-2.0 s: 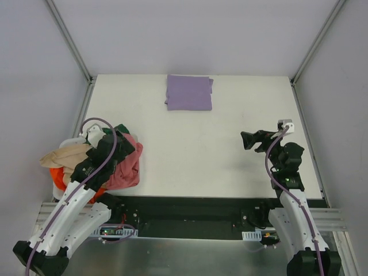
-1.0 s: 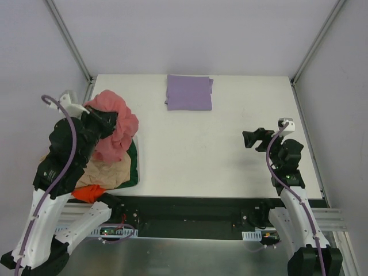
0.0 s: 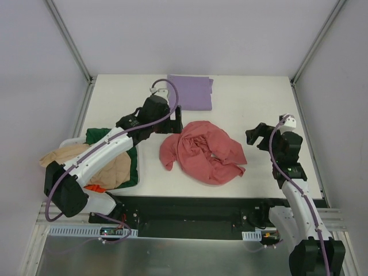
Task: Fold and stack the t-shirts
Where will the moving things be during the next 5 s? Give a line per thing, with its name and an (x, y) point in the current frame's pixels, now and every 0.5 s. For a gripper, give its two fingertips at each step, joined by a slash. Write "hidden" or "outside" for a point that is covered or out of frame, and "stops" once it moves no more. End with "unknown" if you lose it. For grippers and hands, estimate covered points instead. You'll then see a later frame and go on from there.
salmon-red t-shirt: (204, 152) (204, 152) (205, 151) (204, 146) (202, 141) (201, 139) (202, 132) (200, 129) (199, 128) (199, 128) (200, 124)
robot's left gripper: (162, 125)/(182, 126) (157, 157)/(176, 158) (160, 168)/(172, 169) (164, 163)/(165, 163) (152, 126)/(152, 126) (148, 109)/(148, 109) (154, 37)/(154, 37) (146, 133)/(146, 133) (149, 136)/(149, 136) stops
robot's right gripper: (247, 131)/(264, 135) (216, 165)/(232, 160) (207, 183)/(221, 172) (216, 168)/(216, 168) (240, 135)/(240, 135) (241, 128)/(241, 128) (263, 65)/(265, 65) (238, 158)/(246, 156) (220, 167)/(235, 165) (214, 178)/(228, 175) (229, 171)/(229, 171)

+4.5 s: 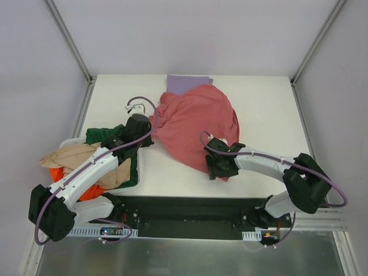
salmon-red t-shirt: (199, 128) (200, 123) (201, 108) (206, 120) (211, 149) (205, 159) (205, 160) (205, 158) (207, 154) (209, 150) (210, 150)
robot's left gripper: (149, 137)/(149, 137) (150, 137)/(150, 137) (145, 94)/(145, 94) (108, 59)/(108, 59) (173, 64)/(188, 69) (168, 87)/(186, 94) (158, 122)/(177, 123) (153, 138)/(170, 132) (153, 130)/(169, 123) (153, 123)/(170, 116) (155, 144)/(173, 139)
robot's right gripper: (214, 178)/(228, 176) (231, 168)/(231, 168) (265, 102)/(265, 102) (324, 86)/(324, 86) (283, 89)/(284, 89) (257, 110)/(277, 112) (242, 137)/(259, 142) (244, 140)/(260, 147) (248, 128)/(263, 137) (249, 124)/(264, 133) (233, 146)/(251, 151)

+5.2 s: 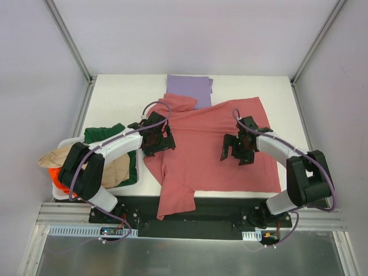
salmon-red t-shirt: (210, 150) (213, 148) (214, 143) (214, 140) (212, 139) (209, 137) stops
robot's left gripper: (155, 154)/(173, 148) (154, 158)/(172, 151) (151, 137)/(168, 130) (148, 124)/(166, 118) (170, 157)/(189, 157) (153, 145)/(170, 140) (155, 143)/(174, 139) (150, 179)/(168, 176) (149, 184)/(160, 181) (157, 180)/(157, 180) (156, 176)/(156, 176)
robot's right gripper: (222, 159)/(239, 163) (231, 152)/(246, 161) (237, 142)/(252, 151) (236, 141)/(253, 147) (241, 155)/(258, 163) (225, 154)/(242, 158) (231, 146)/(250, 151) (256, 157)/(272, 168) (257, 159)/(274, 171) (260, 160)/(277, 173) (263, 173)/(274, 184)

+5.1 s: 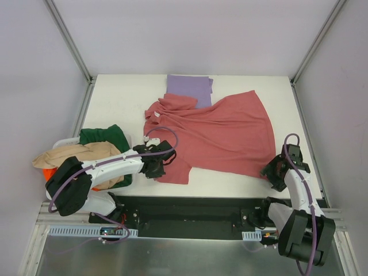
salmon-red t-shirt: (210, 136) (211, 136) (212, 133) (203, 125) (214, 120) (212, 131) (204, 140) (201, 146) (199, 150) (199, 152) (200, 159)
robot's left gripper: (156, 175)/(156, 175) (156, 175)/(156, 175) (157, 158)/(157, 158) (150, 122)/(150, 122) (117, 64)/(117, 64) (68, 30)/(68, 30) (145, 35)/(145, 35) (166, 89)/(166, 89) (165, 84)/(165, 84) (159, 89)/(159, 89) (154, 114)/(155, 114)
robot's right gripper: (263, 176)/(272, 186) (266, 175)/(269, 178) (270, 166)/(270, 166) (285, 135)/(285, 135) (339, 103)/(339, 103) outside (302, 90)/(302, 90) (260, 113)/(260, 113) (259, 105)/(259, 105) (261, 110)/(261, 110) (266, 118)/(266, 118)

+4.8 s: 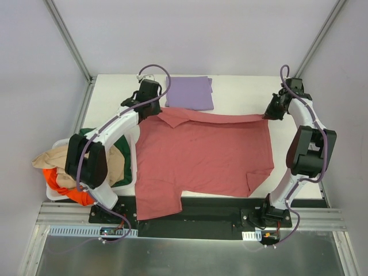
robot's left gripper: (156, 109)/(156, 109) (152, 127)/(152, 127) (153, 142)/(153, 142) (159, 127)/(159, 127) (158, 122)/(159, 122) (159, 123)/(159, 123) (159, 124)/(159, 124) (158, 128)/(158, 128) (156, 145)/(156, 145) (148, 154)/(155, 151) (156, 129)/(175, 124)
robot's right gripper: (264, 117)/(264, 117) (267, 121)/(267, 121) (264, 131)/(272, 133) (228, 128)/(241, 128) (171, 147)/(180, 143) (170, 145)/(177, 141) (177, 143)/(177, 143) (176, 142)/(176, 142) (181, 150)/(181, 150) (180, 155)/(187, 151) (218, 130)/(236, 131)

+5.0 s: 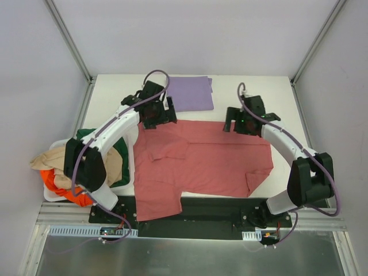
salmon-red t-shirt: (198, 163) (198, 160) (197, 157) (197, 155) (197, 154) stops
robot's left gripper: (157, 127)/(176, 122) (153, 131)/(170, 126) (152, 121)/(168, 114) (156, 132)/(174, 127) (159, 149)/(176, 144) (156, 148)/(173, 141) (156, 147)/(173, 141) (143, 190)/(160, 186) (144, 203)/(157, 201) (154, 204)/(155, 204) (158, 199)/(158, 199)
robot's right gripper: (224, 130)/(241, 132) (239, 130)/(255, 137) (242, 125)/(257, 131) (234, 147)/(253, 146) (245, 164)/(265, 165) (273, 174)/(291, 186) (260, 163)/(276, 176) (257, 163)/(274, 175) (256, 164)/(273, 175) (257, 164)/(274, 175) (260, 169)/(275, 184)

